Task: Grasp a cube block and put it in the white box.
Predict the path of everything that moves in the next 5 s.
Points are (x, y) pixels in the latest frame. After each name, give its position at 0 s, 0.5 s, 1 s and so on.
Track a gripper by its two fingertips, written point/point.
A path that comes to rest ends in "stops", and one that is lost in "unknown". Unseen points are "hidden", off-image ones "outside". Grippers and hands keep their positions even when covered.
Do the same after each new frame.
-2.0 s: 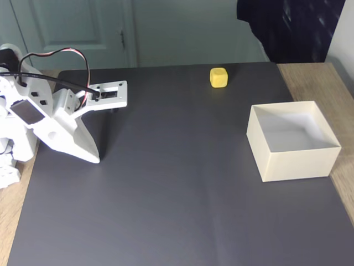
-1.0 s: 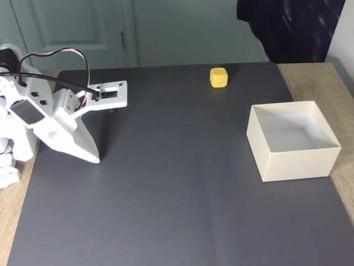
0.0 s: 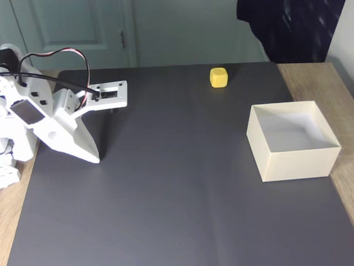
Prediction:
gripper: (96, 150)/(96, 150) (96, 150)/(96, 150) (96, 150)/(96, 150) (96, 150)/(96, 150) (96, 152)/(96, 152) (99, 146)/(99, 146) (116, 121)/(116, 121) (180, 65)/(180, 65) (218, 45)/(218, 45) (218, 56)/(218, 56) (230, 59)/(238, 59)

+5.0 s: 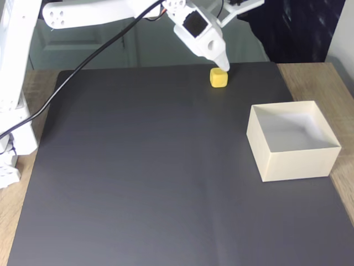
yellow cube: (219, 78) (219, 78) (220, 78) (220, 78) (221, 78) (221, 78) (224, 80) (222, 80) (224, 66) (247, 48) (269, 41)
gripper: (230, 59)/(238, 59) (232, 80)/(259, 82) (239, 76)/(265, 77) (232, 71)/(257, 71) (232, 75)/(257, 76) (233, 78)/(248, 78) (232, 79)/(240, 79) (229, 80)/(238, 80) (232, 64)/(241, 64) (244, 19)/(253, 18) (283, 42)/(292, 42)

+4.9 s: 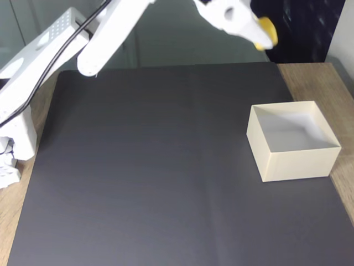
yellow cube: (265, 34) (284, 68) (290, 90) (290, 106) (304, 136) (311, 153) (309, 148) (308, 146) stops
gripper: (276, 31)/(285, 31) (300, 63)/(308, 64) (299, 90)/(308, 92) (300, 100)/(308, 101) (302, 108)/(314, 111) (298, 112)/(305, 114) (264, 37)/(264, 37) outside outside outside outside

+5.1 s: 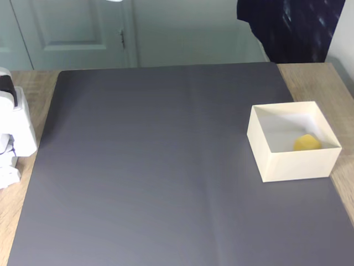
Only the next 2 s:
gripper: outside (115, 44)/(115, 44) (126, 84)/(126, 84) (123, 118)/(123, 118) (111, 140)/(111, 140)

